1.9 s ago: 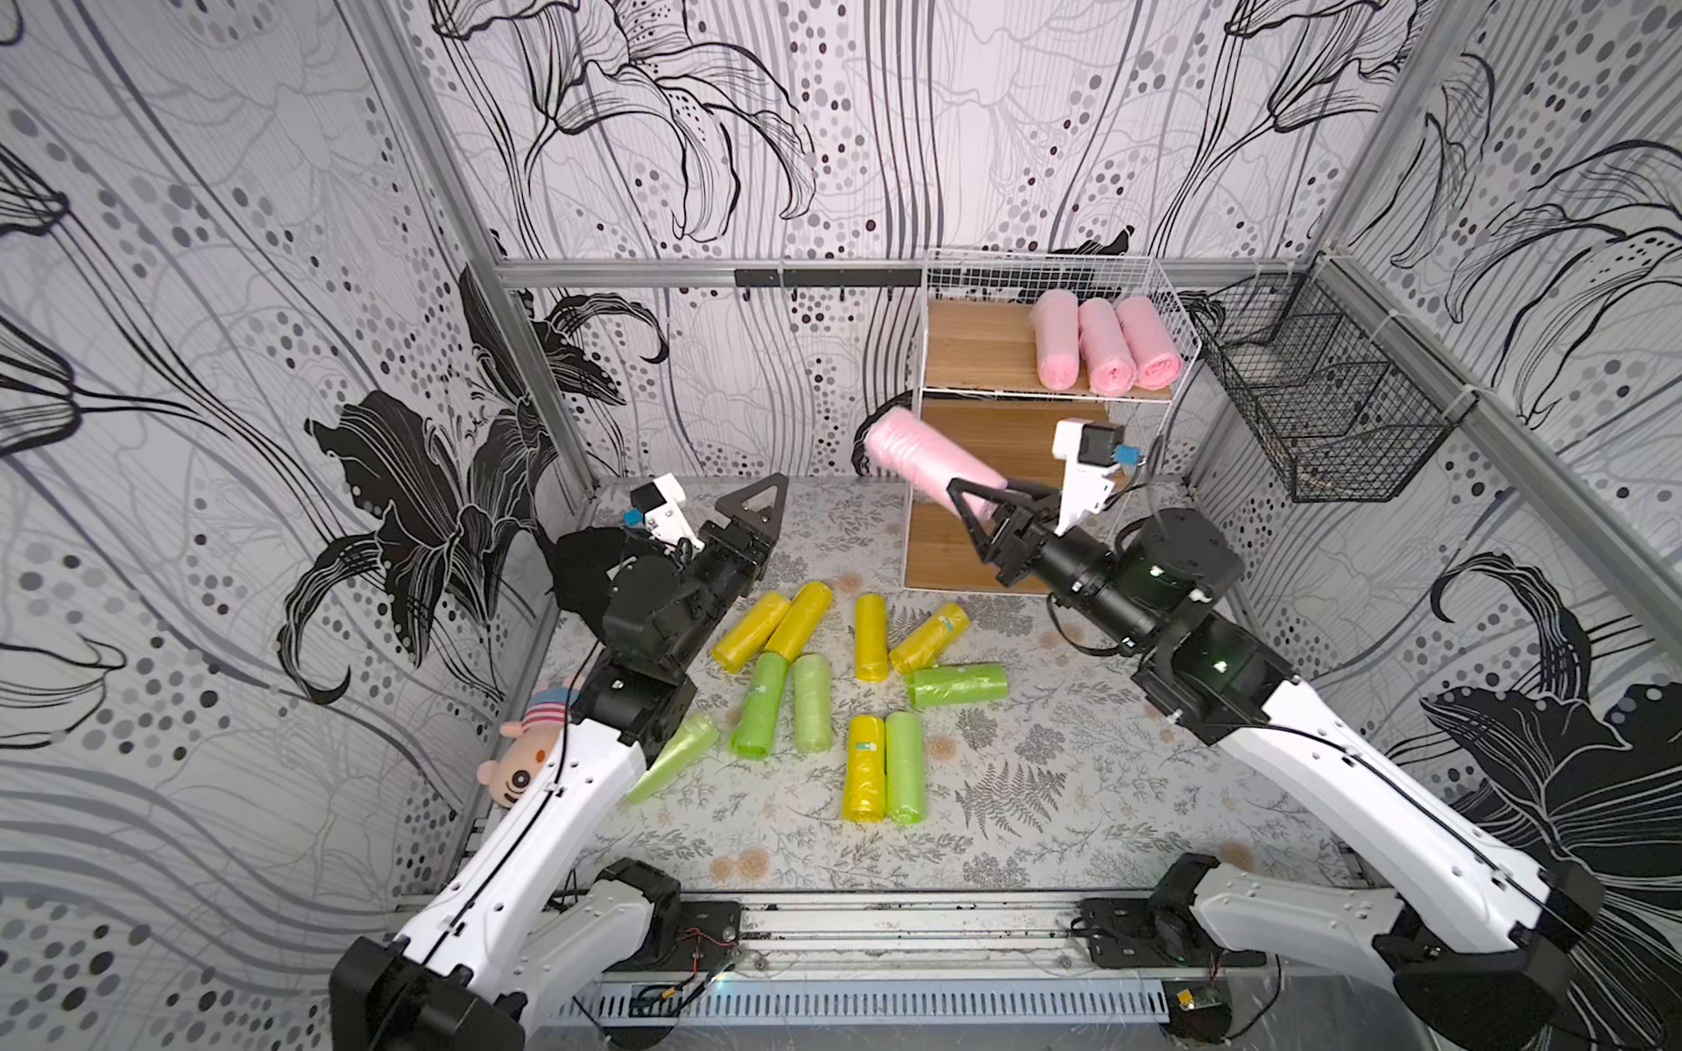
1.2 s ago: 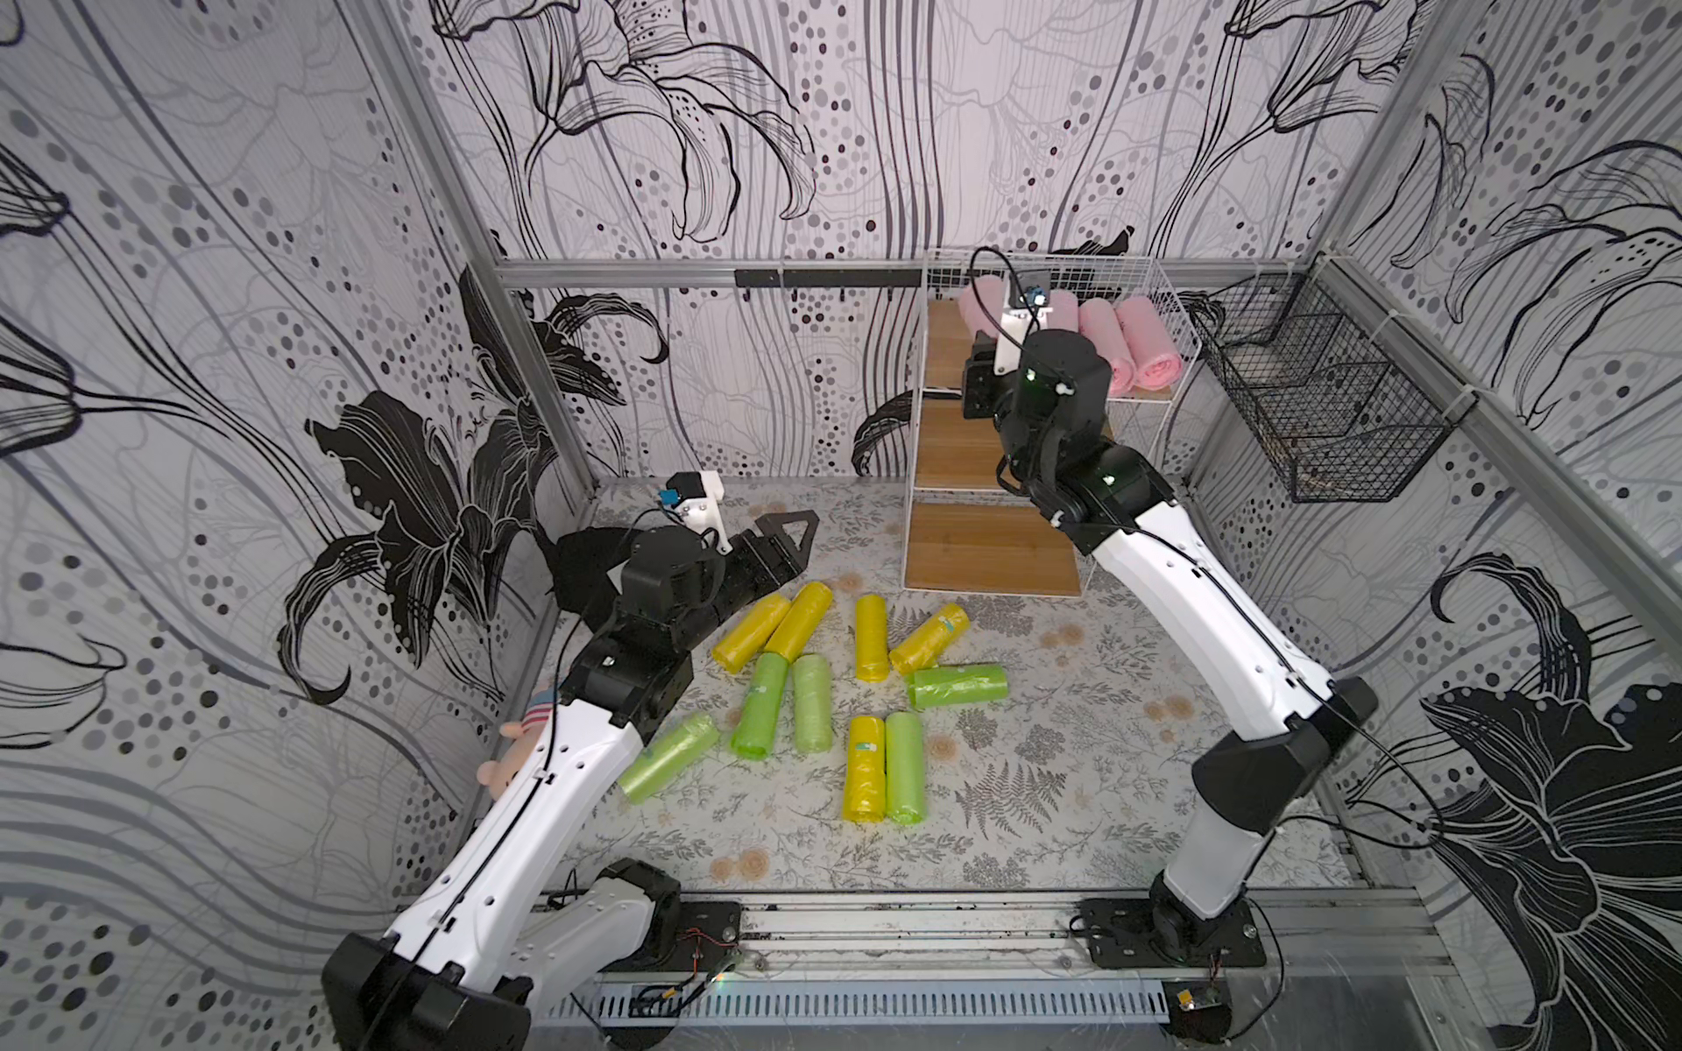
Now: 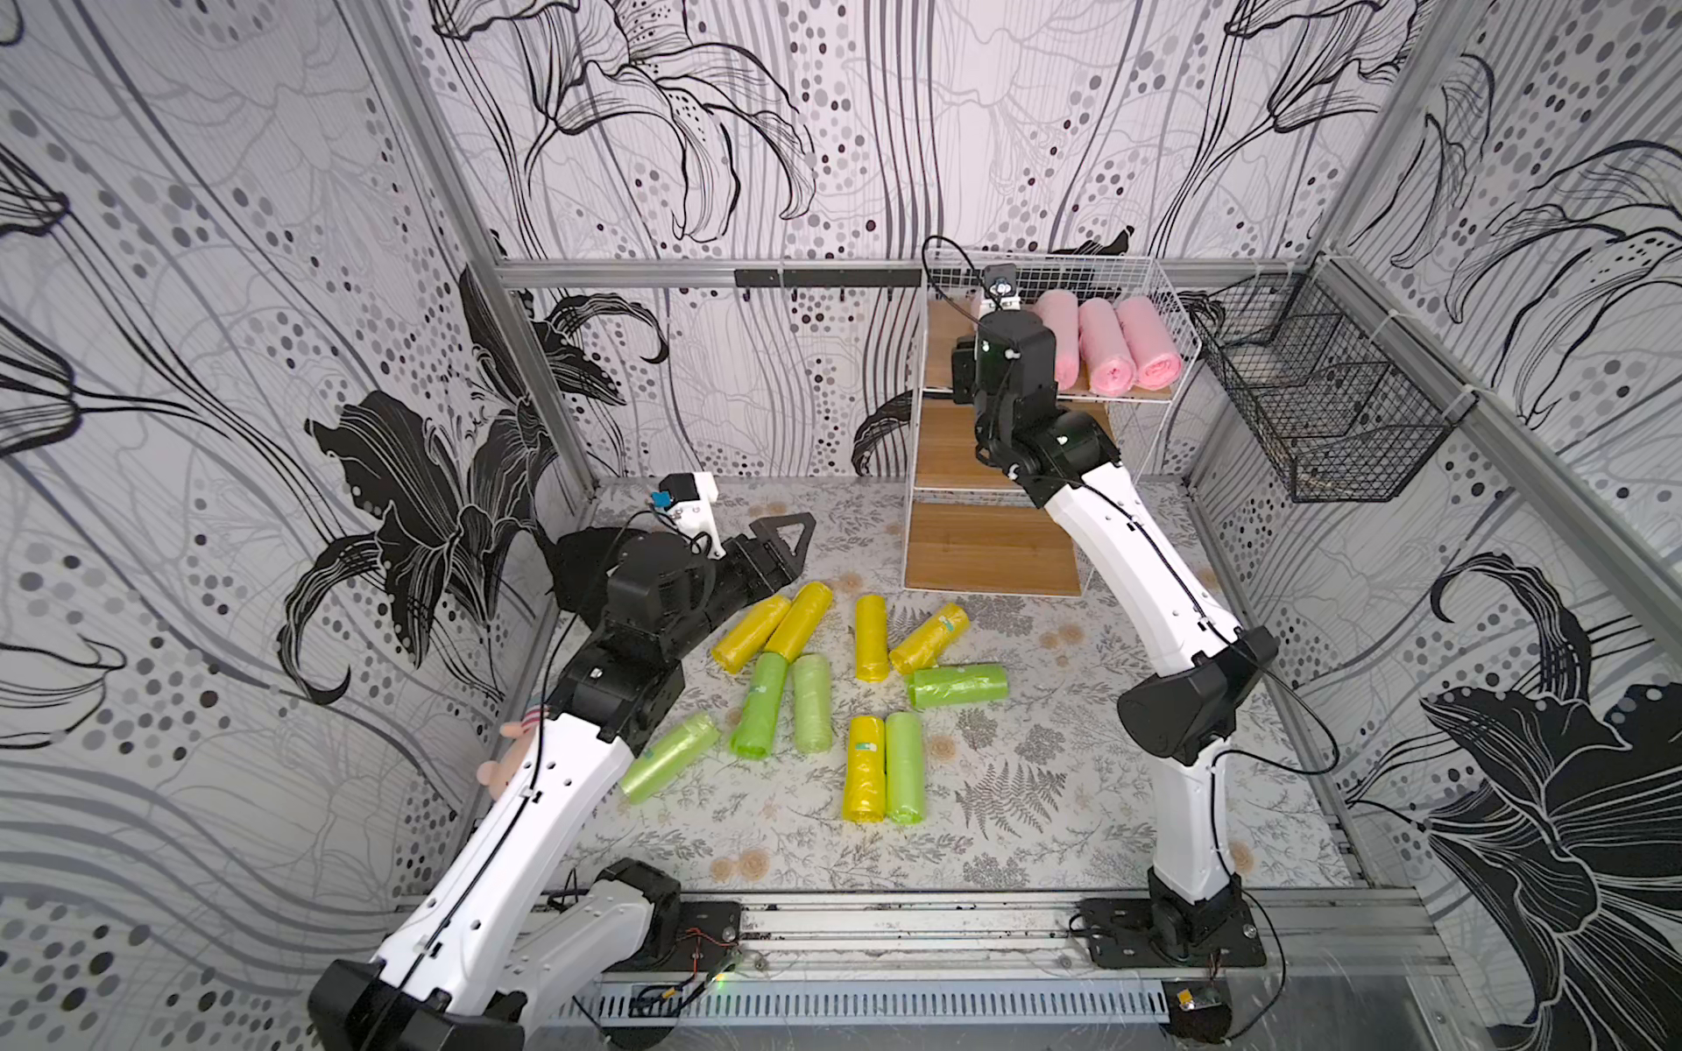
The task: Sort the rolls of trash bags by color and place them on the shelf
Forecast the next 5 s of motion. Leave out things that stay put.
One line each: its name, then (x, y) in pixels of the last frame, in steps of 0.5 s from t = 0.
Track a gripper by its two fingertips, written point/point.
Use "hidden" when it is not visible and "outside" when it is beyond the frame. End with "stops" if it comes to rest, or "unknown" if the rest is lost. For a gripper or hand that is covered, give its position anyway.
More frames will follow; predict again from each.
robot's left gripper: (777, 540)/(813, 521) (778, 541)/(814, 522) (779, 560)/(819, 540) (817, 609)/(863, 596) (885, 672)/(930, 672) (877, 681)/(921, 675) (864, 683)/(908, 676) (858, 674)/(904, 670) (814, 659)/(860, 649) (812, 657)/(857, 646) (829, 657)/(872, 641)
robot's right gripper: (983, 335)/(1020, 333) (966, 344)/(1021, 340) (975, 323)/(1038, 320) (1034, 442)/(1099, 430) (1003, 677)/(1052, 665) (971, 673)/(1011, 672) (962, 682)/(998, 678) (956, 719)/(1001, 702) (954, 725)/(983, 680) (969, 728)/(982, 690) (972, 713)/(982, 687)

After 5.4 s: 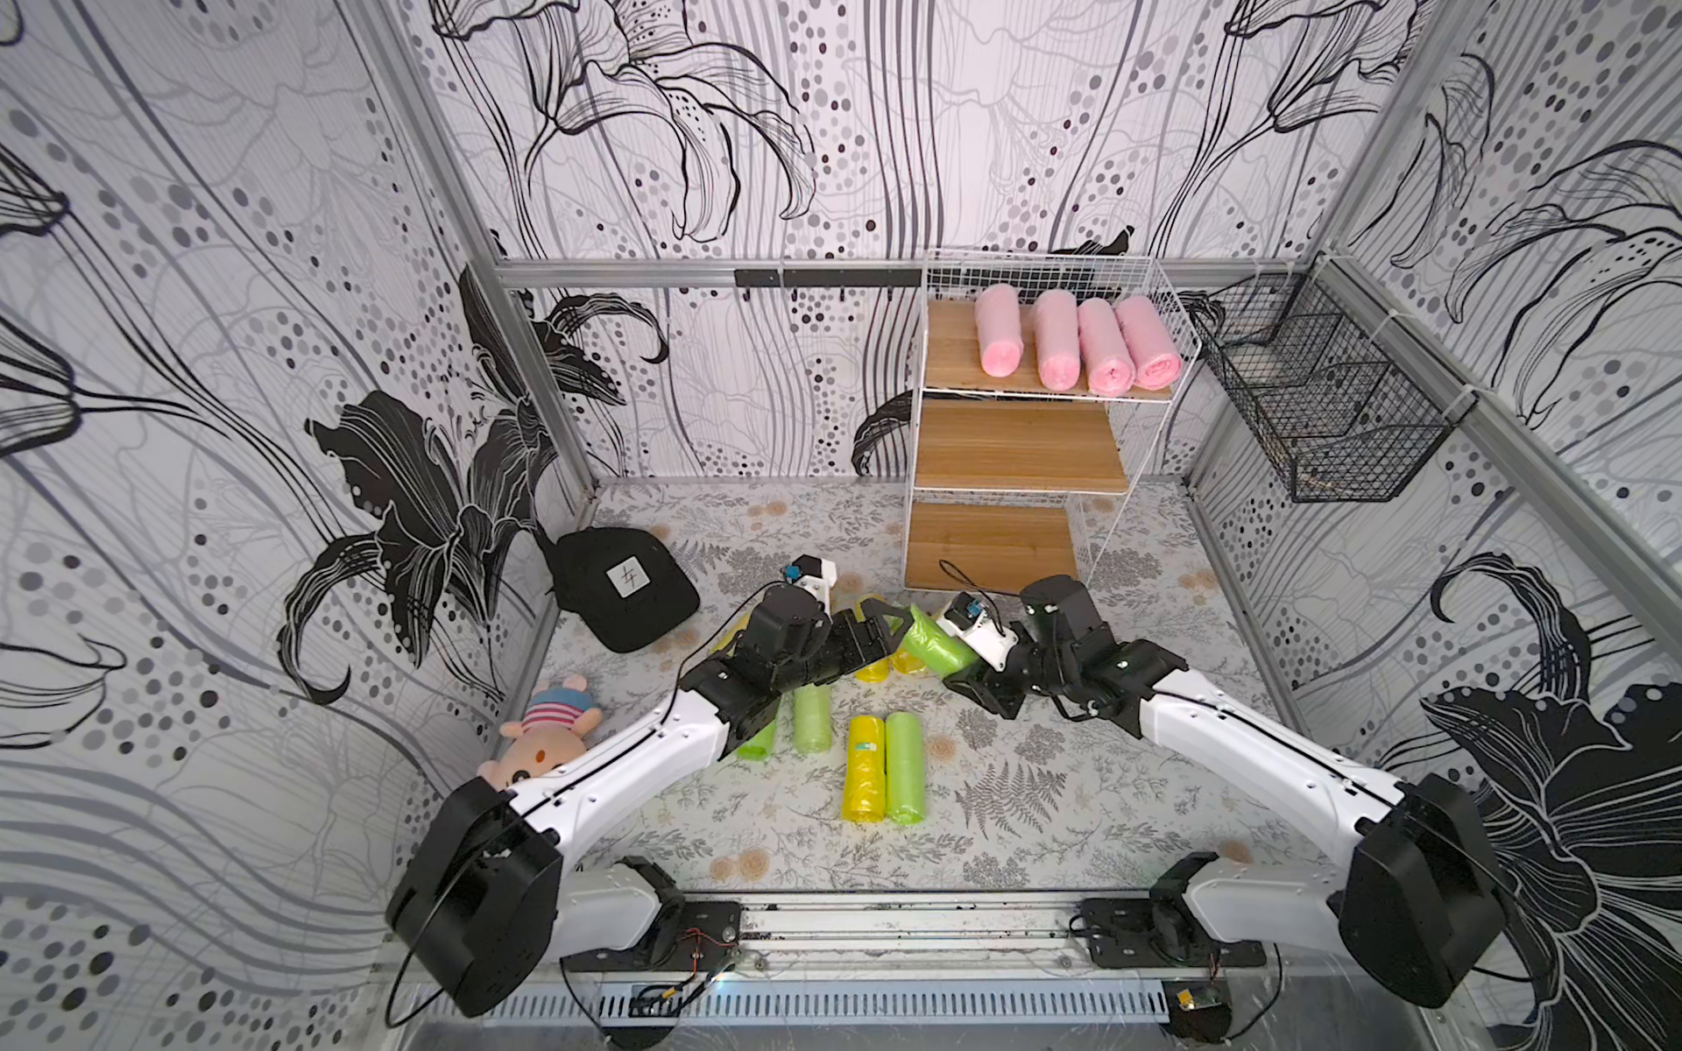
bright green trash bag roll: (943, 646) (928, 646) (918, 620) (920, 594) (922, 593) (944, 590) (1045, 526) (1081, 466) (1091, 435) stops
robot's left gripper: (868, 641)/(910, 618) (904, 624)/(920, 613) (886, 606)/(893, 597) (893, 571)/(894, 560) (895, 575)/(895, 564) (893, 586)/(898, 556) (862, 590)/(884, 564) (858, 601)/(884, 578) stops
robot's right gripper: (944, 684)/(957, 660) (931, 685)/(946, 664) (926, 662)/(963, 623) (927, 618)/(943, 596) (934, 606)/(941, 591) (947, 601)/(957, 592) (1065, 529)/(1090, 532) (1078, 474)/(1108, 476) (1082, 448)/(1111, 449) (1084, 442)/(1124, 443) (1073, 453)/(1131, 455)

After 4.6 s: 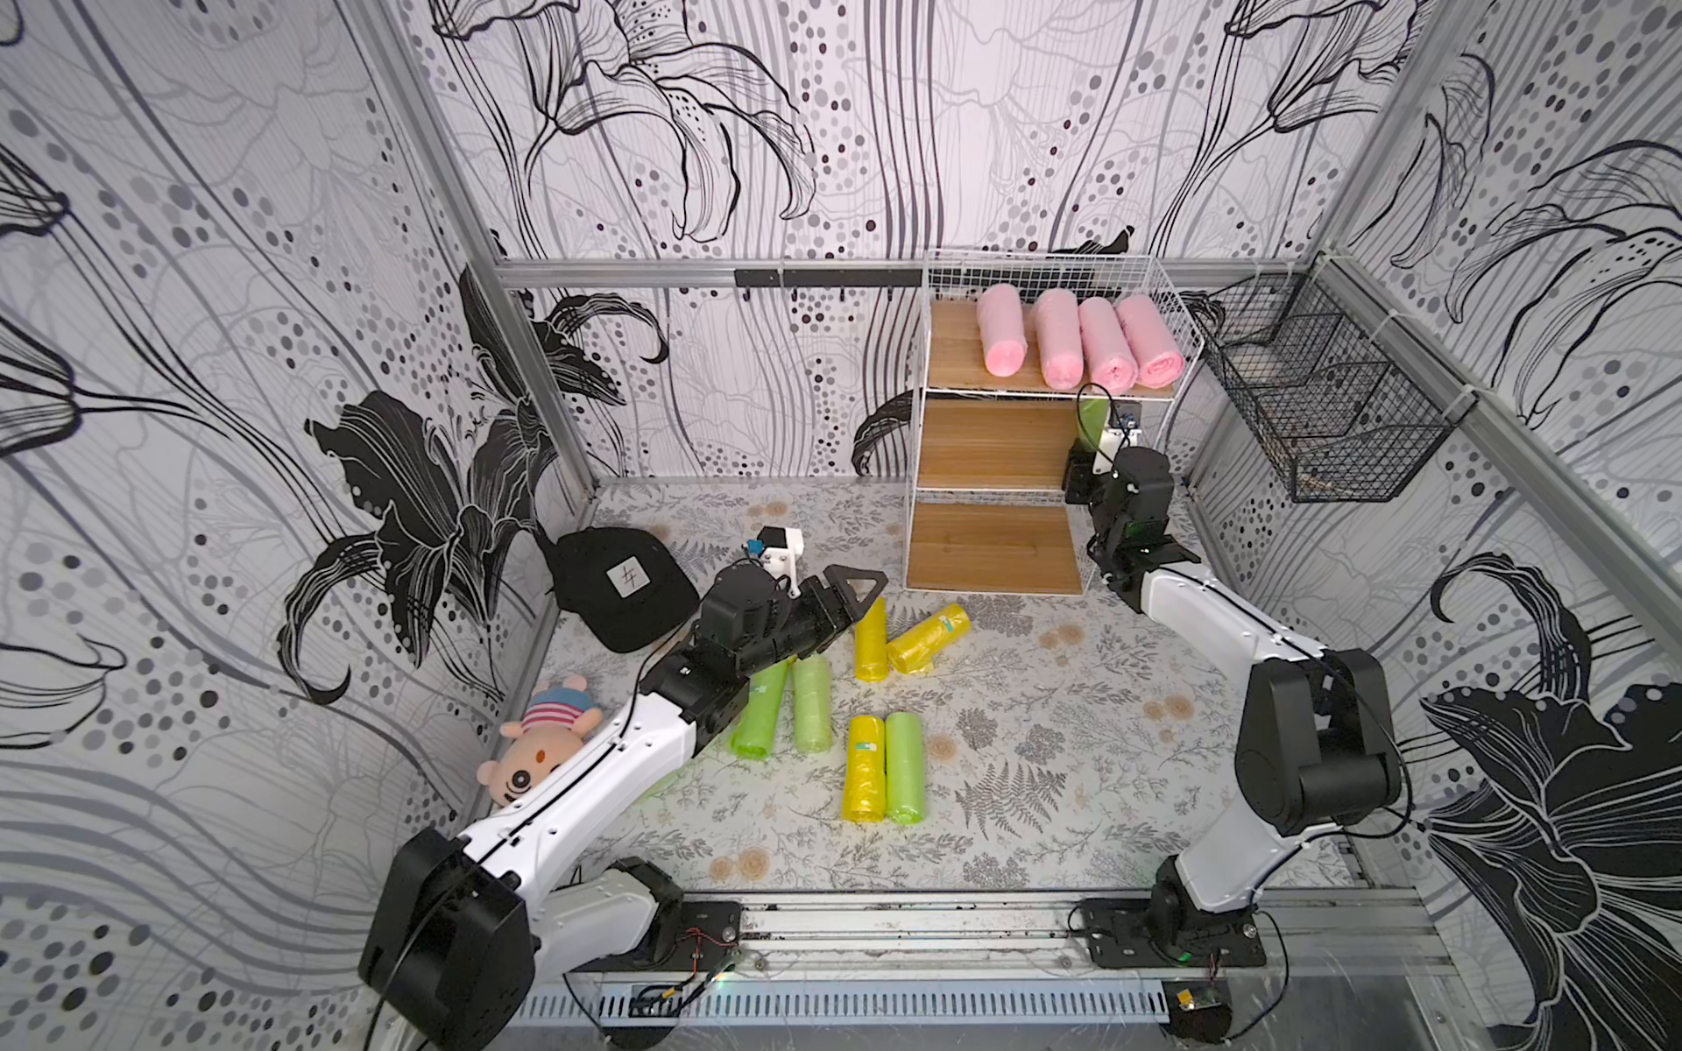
light green trash bag roll: (904, 767) (904, 767) (904, 767) (904, 767) (904, 767) (906, 767) (910, 748) (904, 662) (894, 603) (891, 590) (909, 587)
robot's left gripper: (860, 603)/(886, 580) (861, 604)/(886, 581) (861, 609)/(887, 586) (854, 680)/(895, 671) (895, 740)/(931, 740) (886, 739)/(927, 737) (909, 722)/(934, 721) (876, 614)/(888, 603) (864, 583)/(867, 572) stops
robot's right gripper: (1080, 442)/(1124, 443) (1073, 454)/(1134, 457) (1090, 487)/(1157, 492) (1041, 608)/(1095, 606) (1009, 669)/(1059, 669) (1011, 678)/(1061, 677) (1013, 679)/(1063, 678) (980, 640)/(1011, 646) (916, 630)/(935, 634) (910, 605)/(922, 609) (917, 600)/(925, 601)

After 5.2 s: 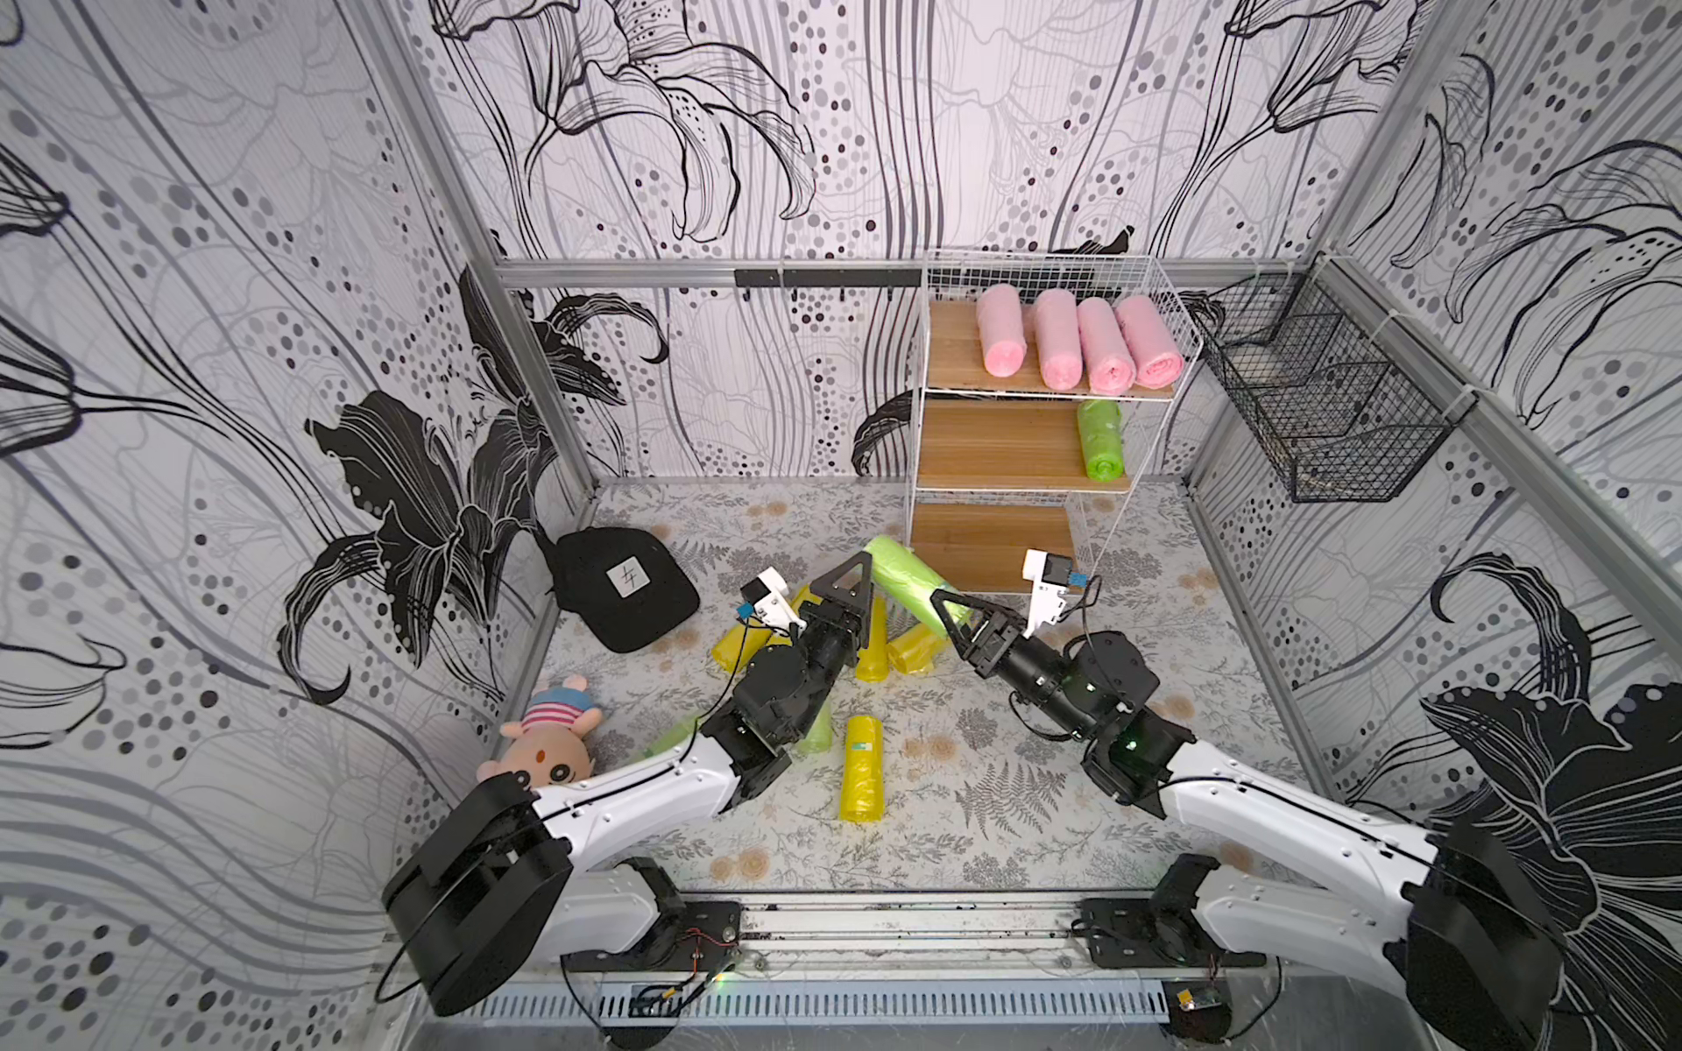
light green trash bag roll: (917, 586) (1038, 494) (1030, 462) (1052, 442) (1066, 437) stops
pale green trash bag roll: (812, 702) (812, 702) (812, 702) (812, 702) (812, 702) (812, 702) (812, 702) (812, 702) (812, 702) (814, 702) (825, 668)
robot's left gripper: (867, 583)/(867, 557) (863, 580)/(882, 551) (867, 587)/(897, 564) (870, 592)/(900, 569) (869, 592)/(901, 569) (867, 593)/(898, 570) (857, 601)/(891, 579) (792, 664)/(836, 648) (789, 684)/(833, 674) (804, 676)/(840, 670) (812, 640)/(831, 634)
robot's right gripper: (933, 597)/(943, 597) (1040, 511)/(1064, 515) (1023, 475)/(1052, 475) (1041, 452)/(1069, 452) (1060, 449)/(1090, 449) (1057, 452)/(1103, 455) (1061, 469)/(1113, 474) (1048, 538)/(1103, 538) (1016, 623)/(1065, 620) (1013, 625)/(1061, 624) (987, 628)/(1029, 627)

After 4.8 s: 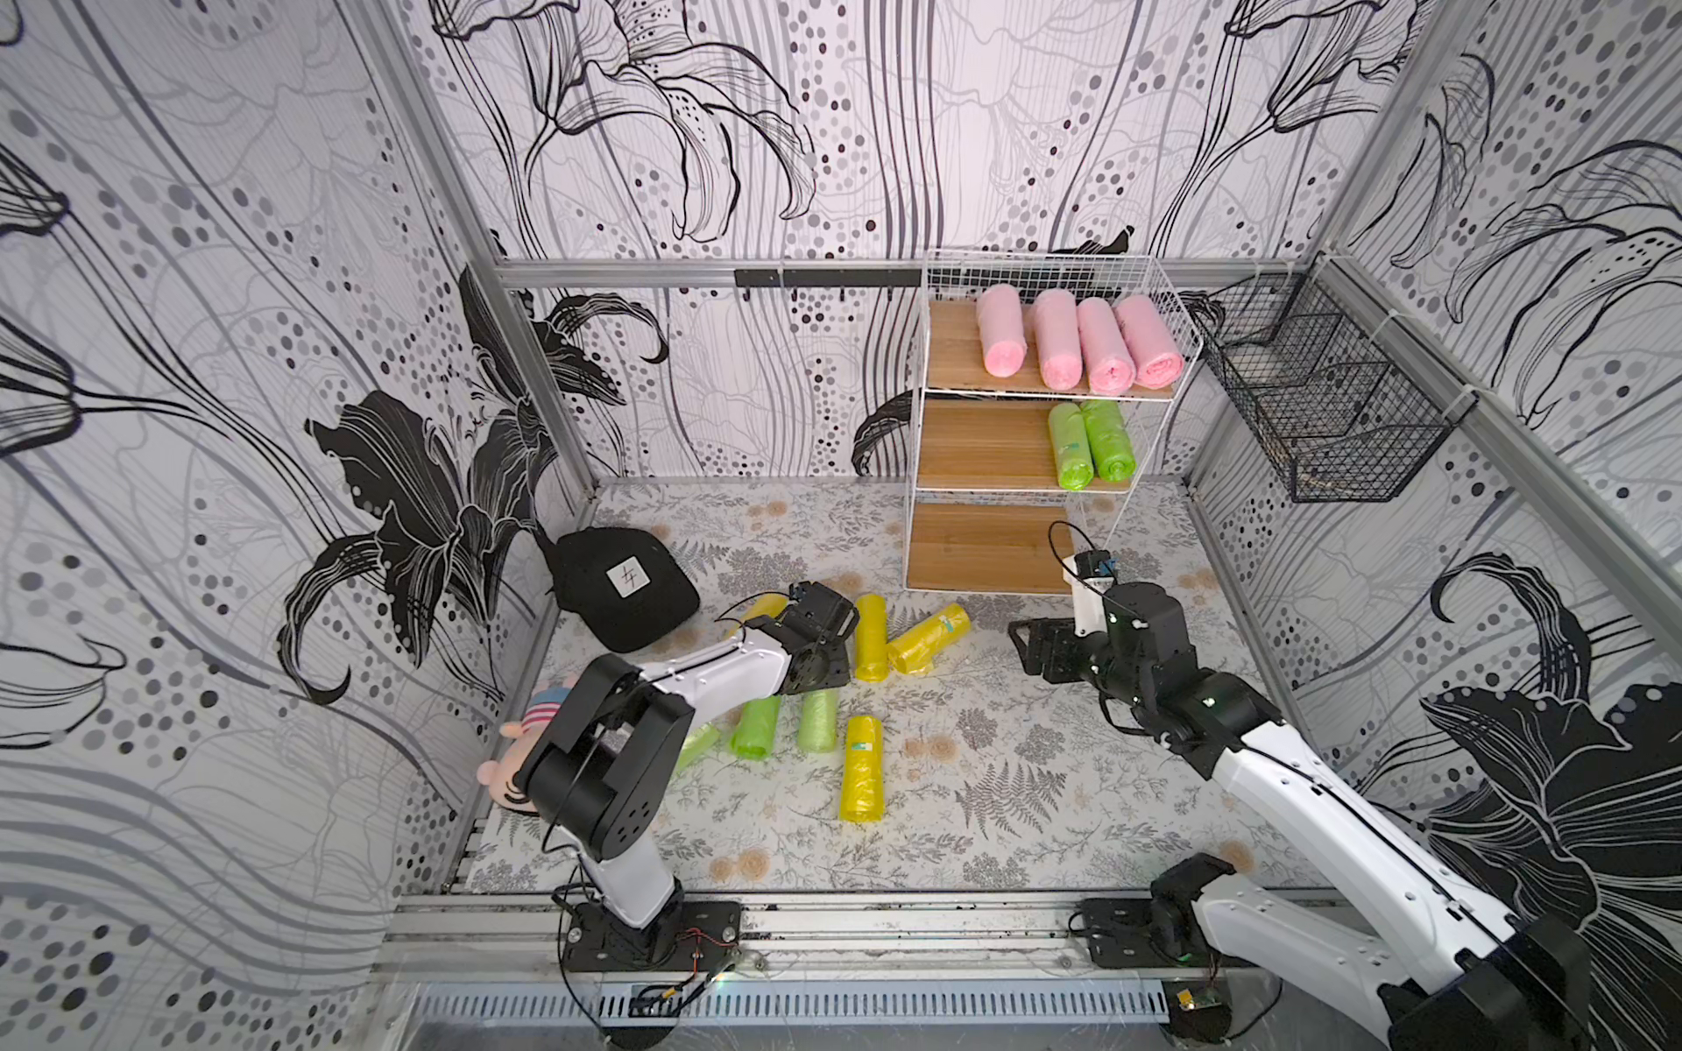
pale green trash bag roll: (817, 702) (836, 617) (847, 591) (854, 583) (864, 579) (931, 548) (1028, 493) (1026, 454) (1029, 438) stops
robot's left gripper: (809, 672)/(834, 667) (811, 580)/(824, 571) (811, 568)/(813, 557) (822, 565)/(819, 555) (824, 565)/(819, 551) (816, 589)/(820, 557) (838, 582)/(862, 555) stops
robot's right gripper: (1008, 630)/(1055, 627) (940, 622)/(973, 622) (875, 623)/(897, 623) (871, 603)/(887, 604) (877, 598)/(887, 598) (946, 570)/(967, 567) (1041, 510)/(1071, 510) (1011, 477)/(1040, 474) (1026, 456)/(1054, 453) stops

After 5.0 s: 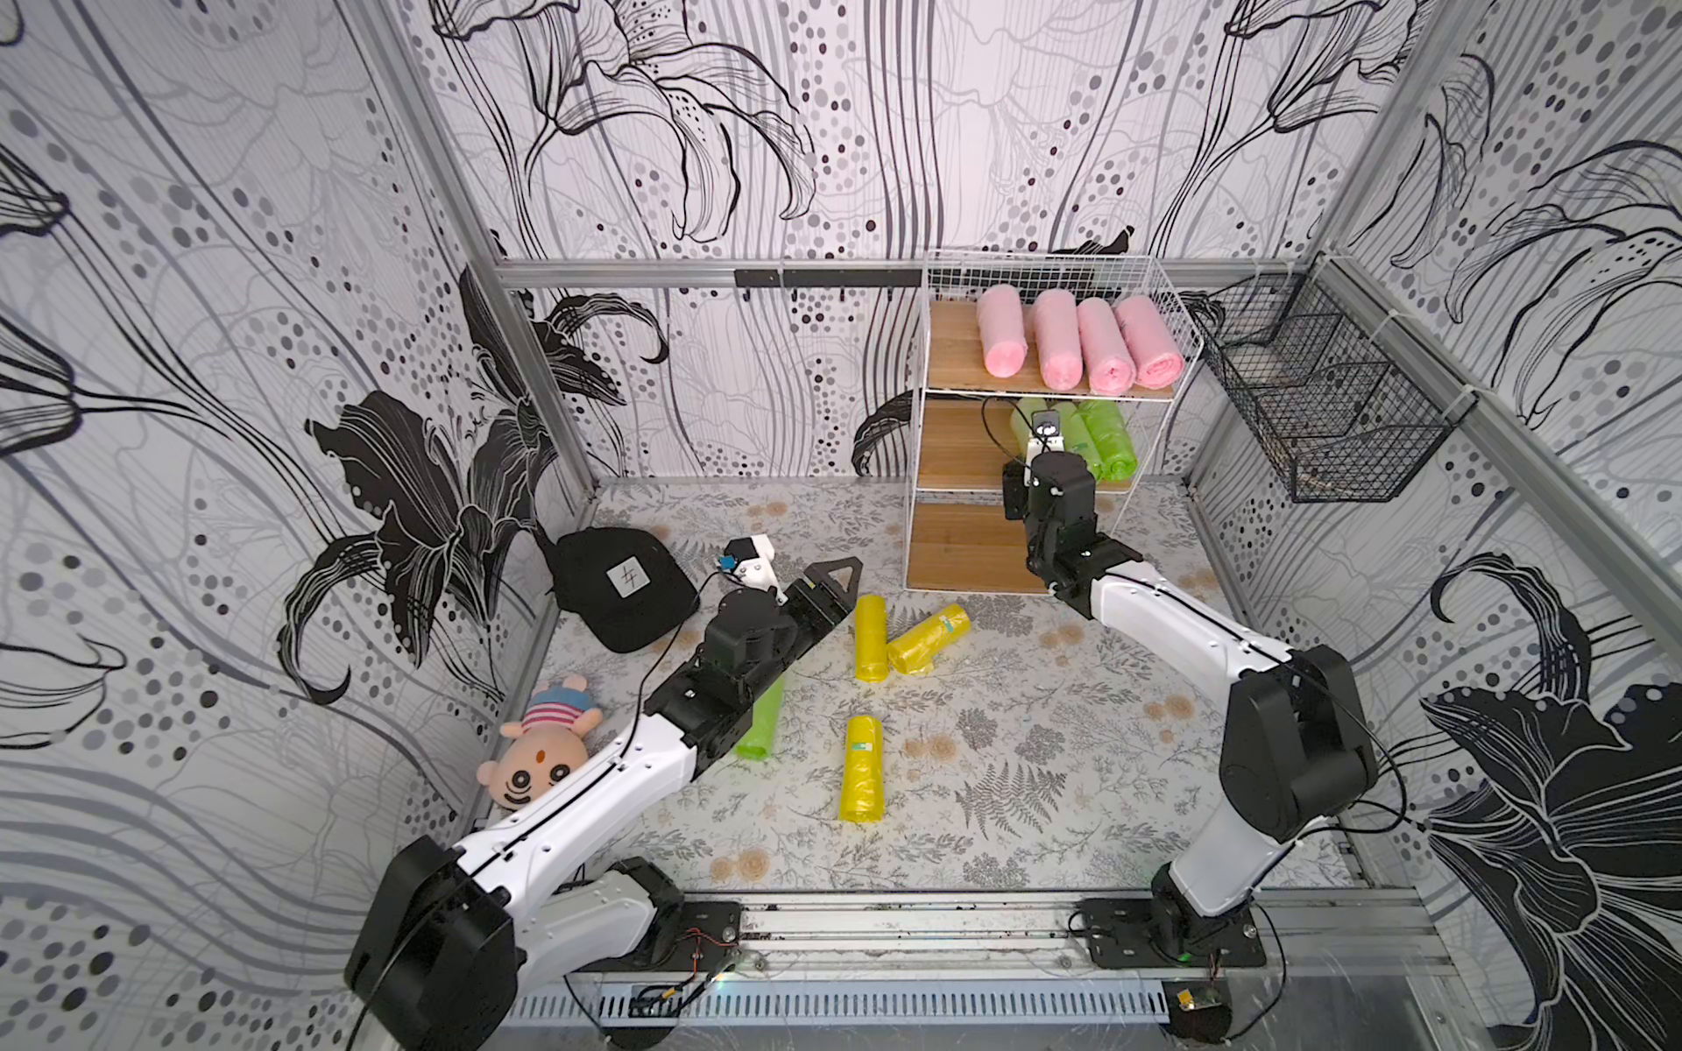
green trash bag roll: (760, 704) (760, 704) (760, 704) (760, 704) (760, 704) (758, 704) (761, 686) (788, 618) (811, 588) (827, 578) (838, 578)
robot's left gripper: (833, 589)/(858, 563) (826, 592)/(853, 566) (808, 610)/(841, 585) (753, 664)/(800, 646) (735, 675)/(786, 669) (750, 679)/(789, 679) (740, 667)/(766, 665) (758, 569)/(775, 555) (785, 562)/(787, 546) (808, 558)/(804, 543) (815, 558)/(810, 539)
robot's right gripper: (1022, 459)/(1064, 457) (1030, 468)/(1079, 469) (1039, 500)/(1088, 503) (995, 598)/(1036, 593) (978, 627)/(1015, 621) (980, 632)/(1017, 627) (982, 632)/(1020, 627) (923, 600)/(950, 600) (857, 608)/(877, 609) (841, 595)/(856, 596) (848, 586)/(858, 586)

